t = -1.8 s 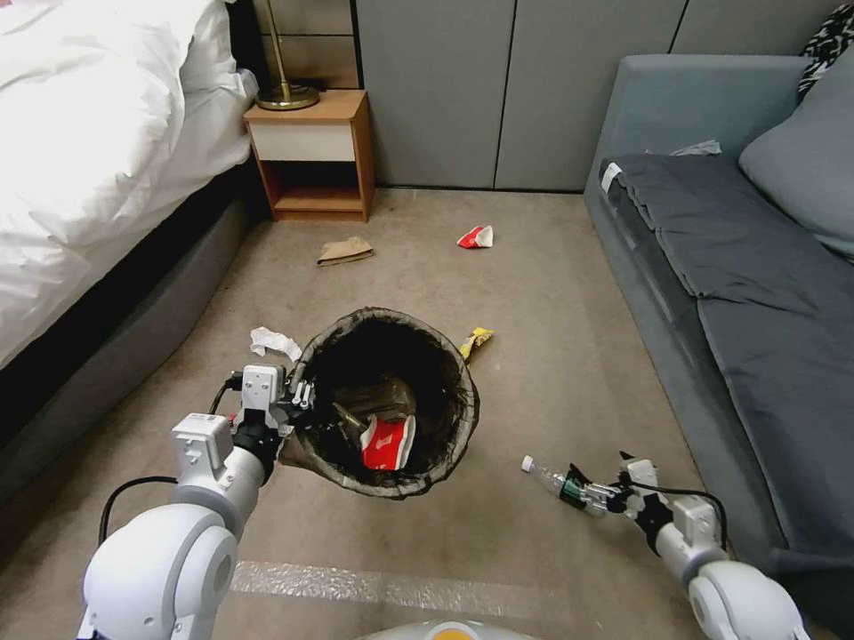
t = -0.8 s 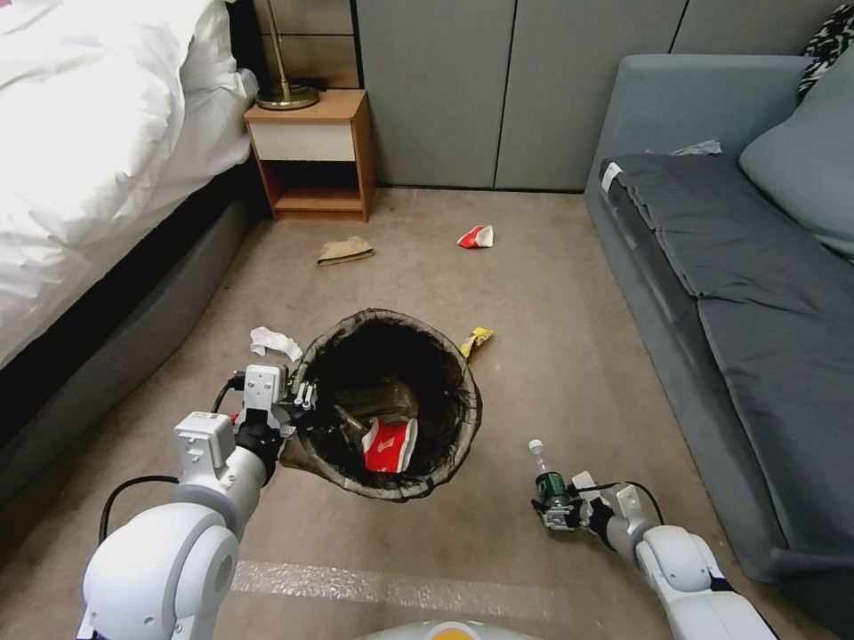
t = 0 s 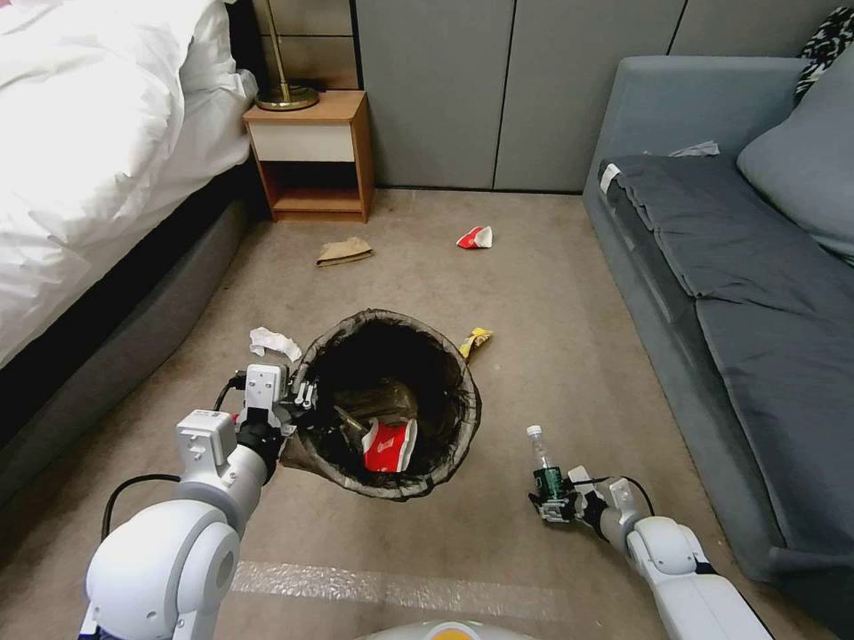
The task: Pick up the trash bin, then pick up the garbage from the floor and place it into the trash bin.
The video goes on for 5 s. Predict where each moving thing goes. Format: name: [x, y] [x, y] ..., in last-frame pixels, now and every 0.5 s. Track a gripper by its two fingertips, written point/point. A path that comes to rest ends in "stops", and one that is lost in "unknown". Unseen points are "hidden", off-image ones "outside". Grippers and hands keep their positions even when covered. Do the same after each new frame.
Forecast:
trash bin with black liner: [383, 405] [383, 405] [384, 405] [384, 407] [386, 407] [386, 408] [387, 410] [393, 413] [397, 408] stops
plastic bottle with green label: [546, 472] [544, 463] [536, 464] [536, 464] [534, 459] [551, 431] [557, 355] [496, 317] [438, 352] [425, 386] [423, 413]
robot's left gripper: [313, 363]/[315, 363] [313, 362]/[315, 363] [314, 363]/[316, 363] [314, 364]/[317, 364] [316, 364]/[318, 364] [316, 365]/[319, 365] [317, 366]/[319, 366] [324, 370]/[326, 370] [331, 364]/[333, 364] stops
robot's right gripper: [568, 483]/[532, 500] [568, 485]/[532, 501] [564, 485]/[537, 497] [558, 481]/[542, 489] [557, 471]/[543, 478] [572, 447]/[557, 455] [585, 368]/[569, 379] [519, 323]/[500, 338] [467, 363]/[450, 381] [465, 381]/[436, 414] [486, 365]/[436, 420]

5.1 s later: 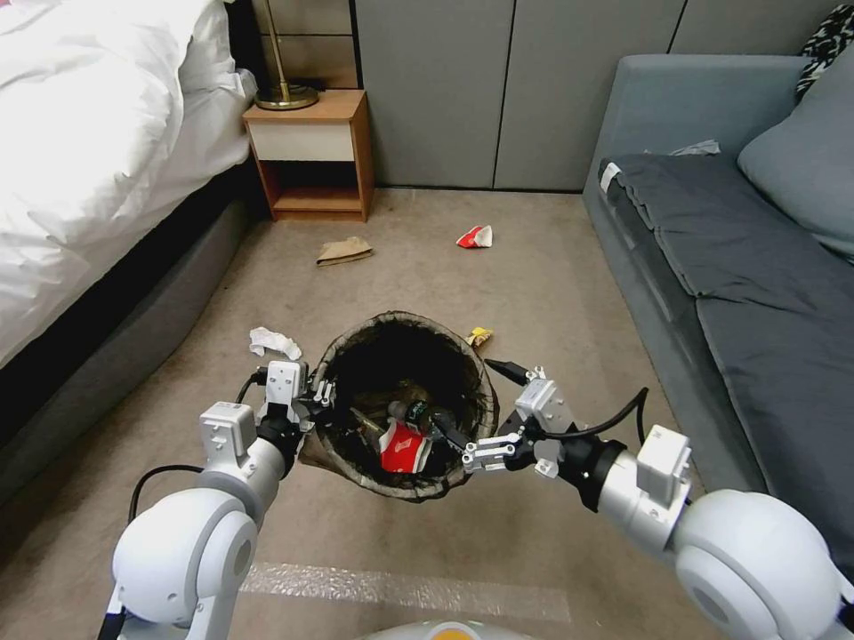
trash bin with black liner: [400, 407] [395, 405] [376, 409] stops
plastic bottle with green label: [422, 419] [419, 417] [400, 420] [398, 422] [401, 423] [402, 424] [403, 424] [403, 422] stops
yellow snack wrapper: [471, 352] [471, 352] [471, 352] [471, 352] [473, 352] [484, 353] [487, 356] [489, 369] [492, 386] [496, 417] [498, 447]
crushed red and white paper cup: [475, 237] [475, 237] [475, 237] [475, 237] [479, 238] [491, 239] [495, 240] [496, 247] [499, 256] [503, 271] [505, 286]
flattened red paper cup: [404, 447] [399, 447] [382, 449] [379, 450] [382, 452] [383, 452] [384, 452] stops
robot's left gripper: [332, 362]/[334, 363] [325, 362]/[327, 362] [306, 367]/[308, 367] stops
robot's right gripper: [489, 361]/[436, 416] [596, 304]/[525, 327] [673, 337]/[593, 346] [684, 382]/[604, 389] [695, 385]/[615, 391] [700, 390]/[619, 395] [697, 392]/[617, 396] [682, 395]/[605, 399] [680, 395]/[604, 399] [678, 397]/[601, 400] [669, 400]/[594, 404]

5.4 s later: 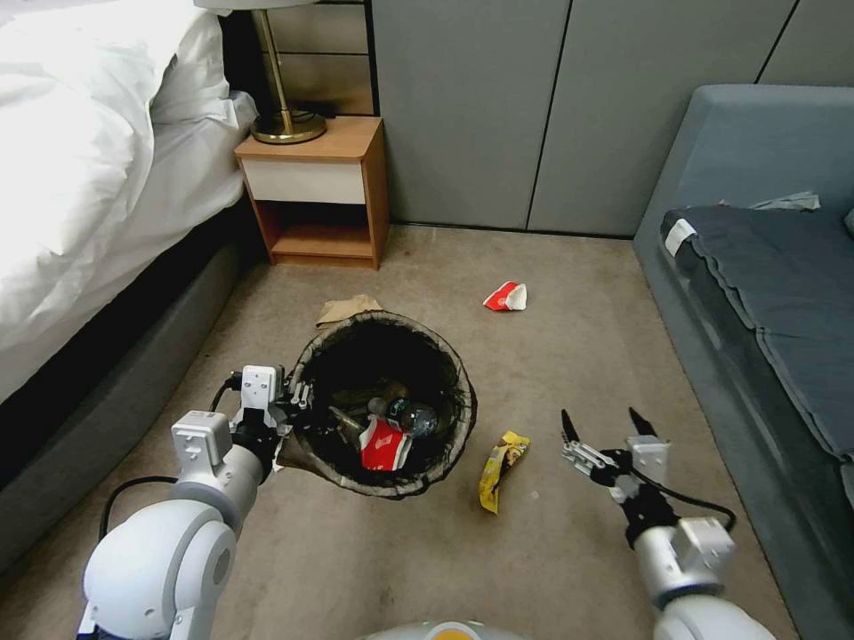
yellow snack wrapper: [500, 471] [500, 471] [500, 471] [500, 471] [502, 470] [507, 470] [513, 469] [525, 450] [537, 430] [540, 403] [518, 371]
robot's right gripper: [633, 410]/[567, 412] [579, 416]/[528, 412] [546, 438]/[501, 428] [523, 450]/[481, 437] [521, 463]/[480, 450] [532, 468]/[490, 456] [527, 467]/[499, 460] [516, 459]/[511, 458] [529, 414]/[529, 414] [526, 389]/[526, 389] [500, 332]/[500, 332]

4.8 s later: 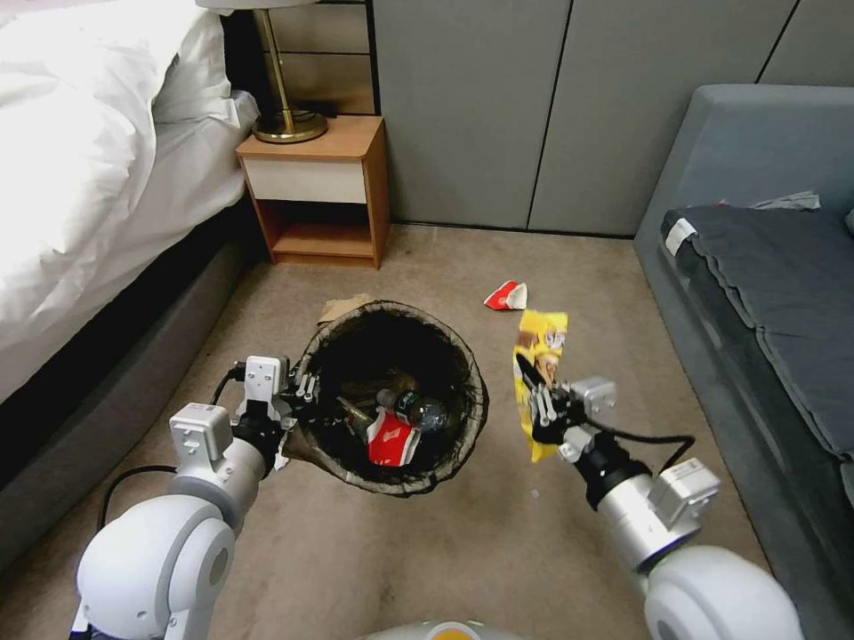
yellow snack wrapper: [539, 384] [487, 364] [435, 396] [408, 405] [382, 414] [372, 418] [368, 419] [364, 420] stops
robot's right gripper: [520, 351]/[520, 351] [461, 344]/[461, 344] [414, 382]/[413, 382] [397, 369]/[397, 369] [411, 340]/[382, 362] [441, 322]/[384, 362] [468, 327]/[405, 374] [632, 312]/[553, 322] [698, 358]/[615, 358] [720, 391]/[636, 390] [713, 398]/[630, 396]

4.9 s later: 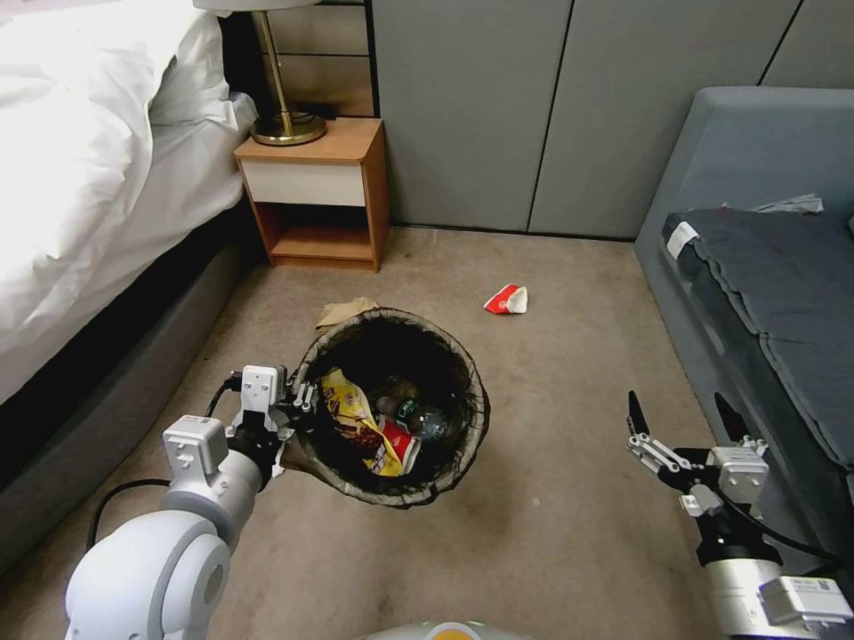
crushed red and white paper cup: [507, 300] [510, 308] [514, 323] [516, 338] [520, 361] [529, 397] [536, 425] [540, 445] [542, 457] stops
robot's right gripper: [716, 397]/[633, 395] [705, 400]/[623, 399] [699, 403]/[618, 401] [697, 404]/[617, 401] [696, 405]/[616, 403] [693, 404]/[614, 402] [692, 403]/[614, 401] [667, 415]/[598, 409] [605, 434]/[553, 423] [586, 447]/[540, 432] [576, 452]/[532, 436]

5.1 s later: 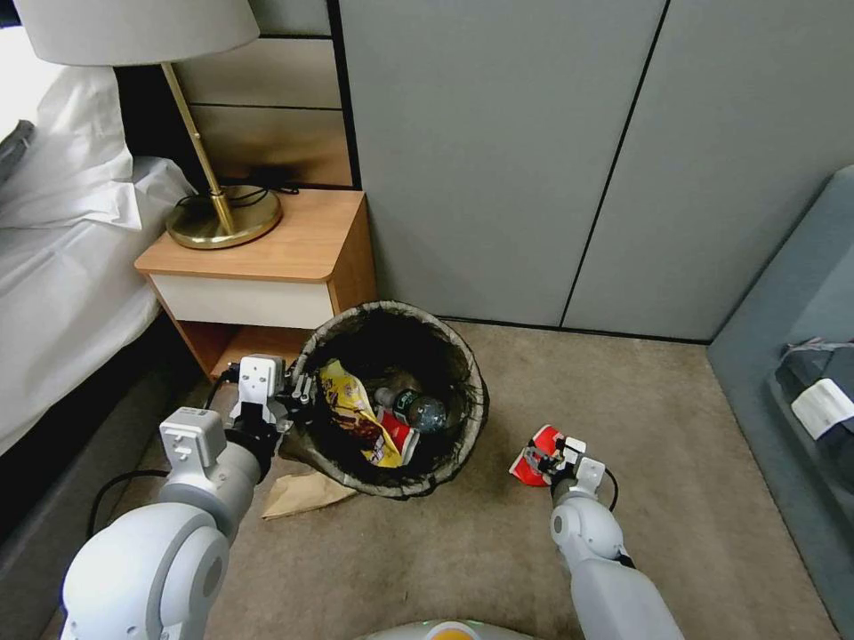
crushed red and white paper cup: [542, 457] [538, 459] [542, 457] [567, 424] [574, 329] [492, 308] [411, 361] [406, 370] [401, 379] [396, 383] [392, 383]
robot's left gripper: [312, 352]/[314, 352] [318, 354]/[320, 354] [317, 354]/[319, 354] [316, 355]/[318, 355] [319, 356]/[321, 356] [326, 356]/[328, 356] [329, 356]/[331, 356] [329, 354]/[331, 355] [329, 355]/[331, 355] [321, 355]/[323, 356] [313, 358]/[315, 358]
robot's right gripper: [575, 456]/[532, 439] [566, 466]/[540, 456] [555, 458]/[553, 457] [581, 425]/[580, 425] [586, 320]/[586, 320] [502, 291]/[502, 291] [421, 333]/[421, 333] [434, 354]/[426, 361] [461, 335]/[422, 362] [582, 292]/[513, 308] [650, 349]/[573, 356]

